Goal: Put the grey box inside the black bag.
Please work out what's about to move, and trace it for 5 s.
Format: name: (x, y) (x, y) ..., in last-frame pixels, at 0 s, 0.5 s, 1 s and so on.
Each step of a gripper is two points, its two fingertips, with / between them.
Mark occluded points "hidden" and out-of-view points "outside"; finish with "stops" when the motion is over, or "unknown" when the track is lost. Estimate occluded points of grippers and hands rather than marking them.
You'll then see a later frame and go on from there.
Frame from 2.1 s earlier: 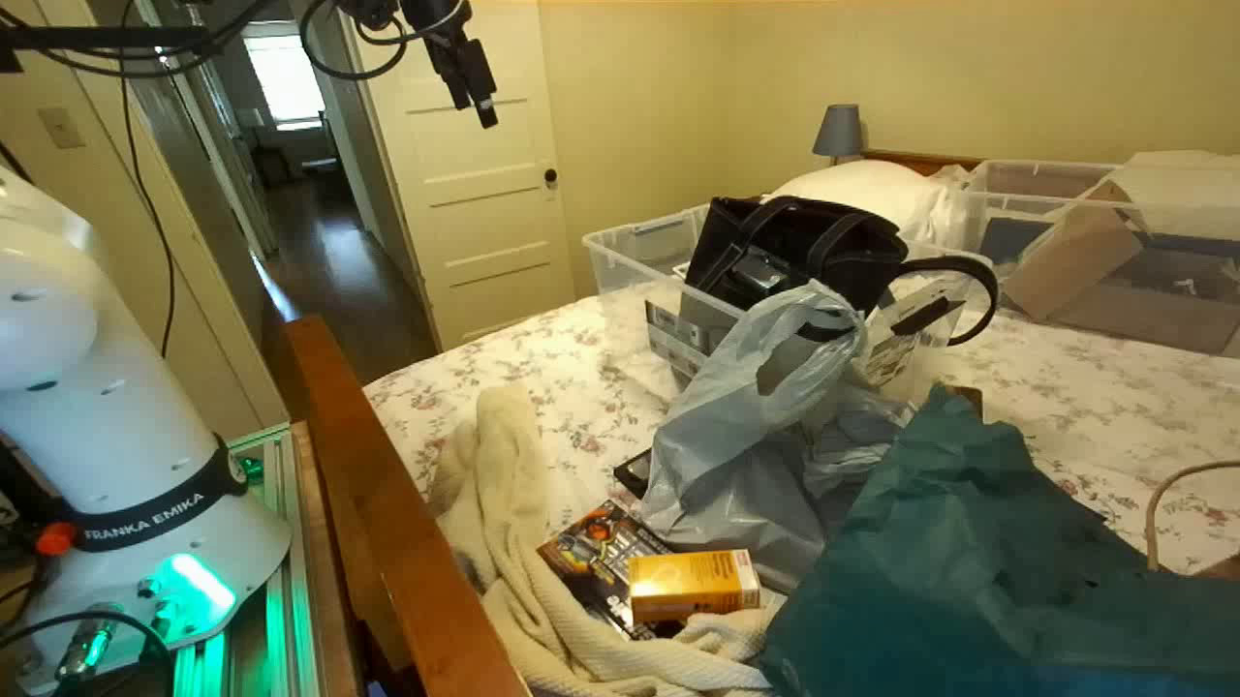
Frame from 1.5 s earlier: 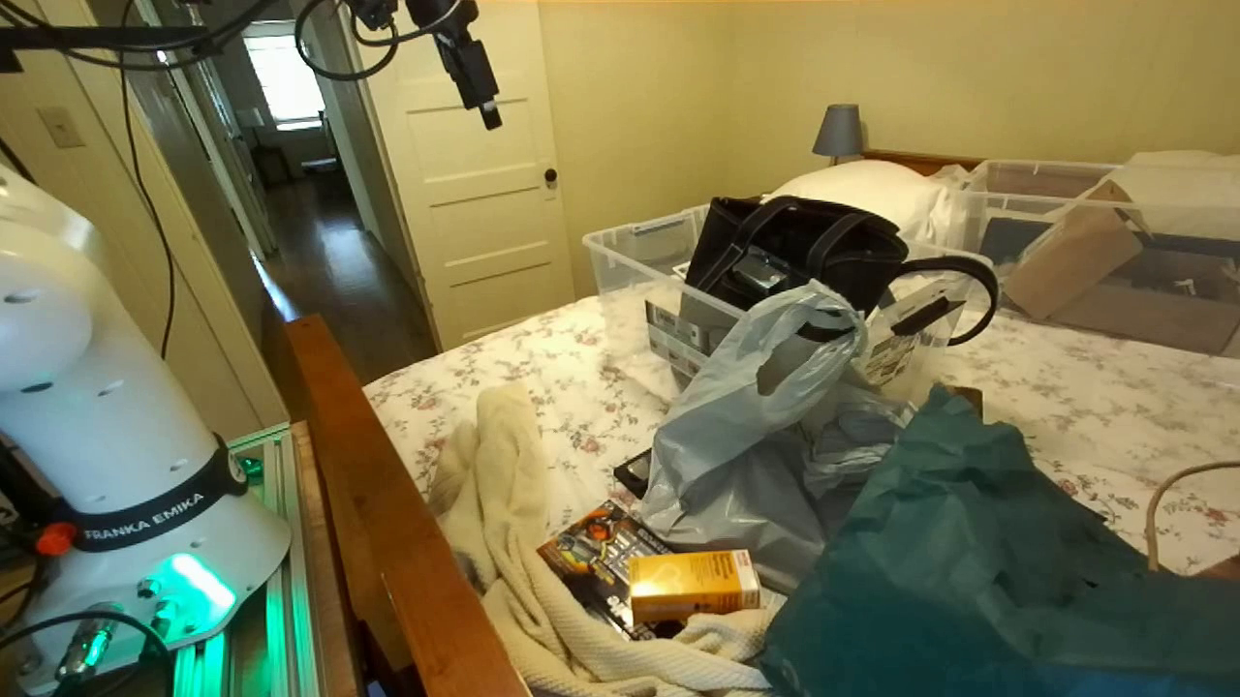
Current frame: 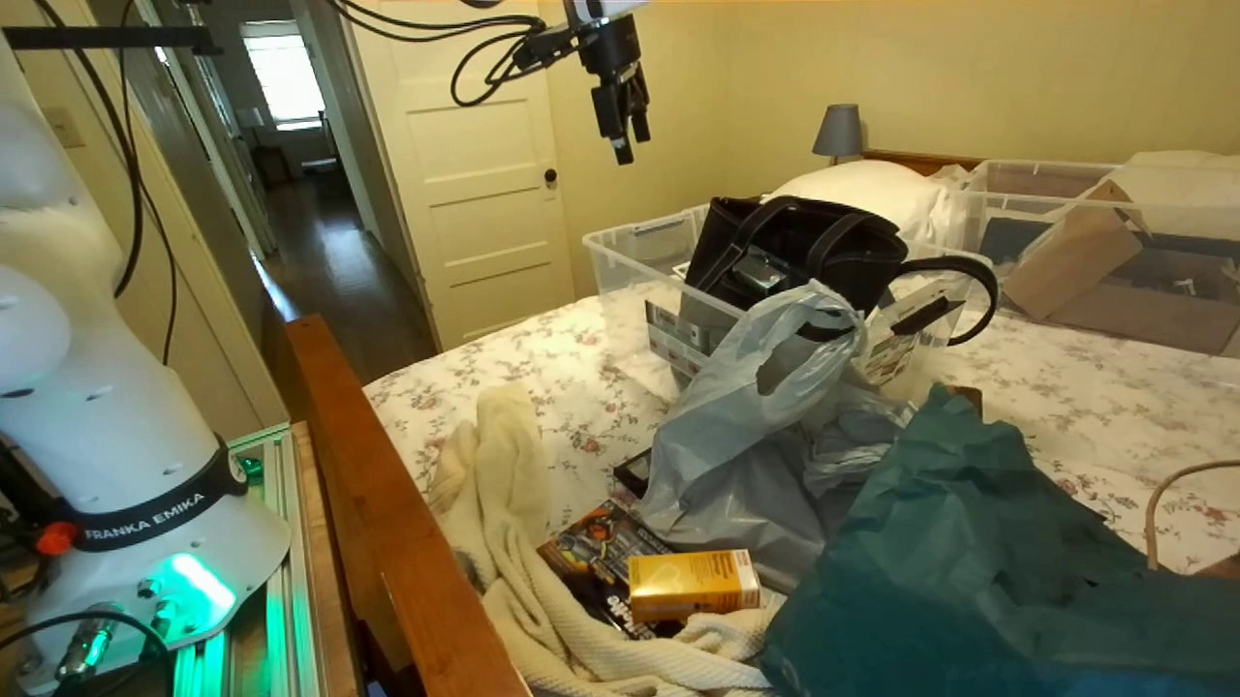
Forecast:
grey box: (761, 279) (761, 279) (761, 279) (761, 279) (761, 279) (763, 279) (766, 279) (772, 255) (769, 205) (791, 178) (812, 183)
gripper: (629, 162)/(645, 142) (635, 188)/(661, 169) (676, 223)/(706, 205) (717, 248)/(746, 226) (735, 267)/(763, 243) (742, 279)/(769, 255) (754, 288)/(769, 274) (759, 263)/(770, 253) (750, 205)/(761, 195) (767, 180)/(781, 167) (797, 191)/(811, 177)

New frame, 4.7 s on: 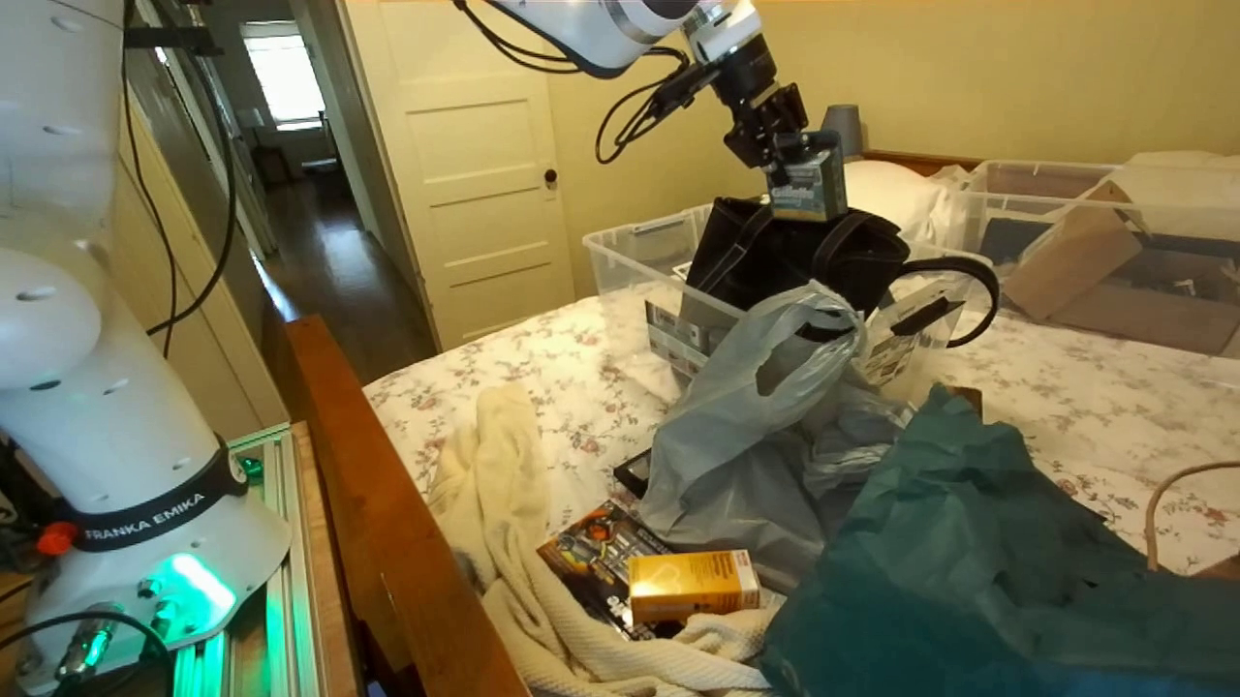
grey box: (806, 176) (817, 189) (835, 199) (855, 208) (865, 233) (846, 240) (845, 239) (856, 244) (865, 259) (862, 269) hidden
gripper: (784, 182)/(798, 168) (796, 192)/(810, 178) (819, 215)/(836, 200) (834, 210)/(851, 195) (842, 242)/(860, 228) (822, 248)/(842, 240) (808, 247)/(828, 242) (832, 246)/(853, 237) (846, 270)/(867, 258) (834, 275)/(853, 265) (811, 276)/(826, 270)

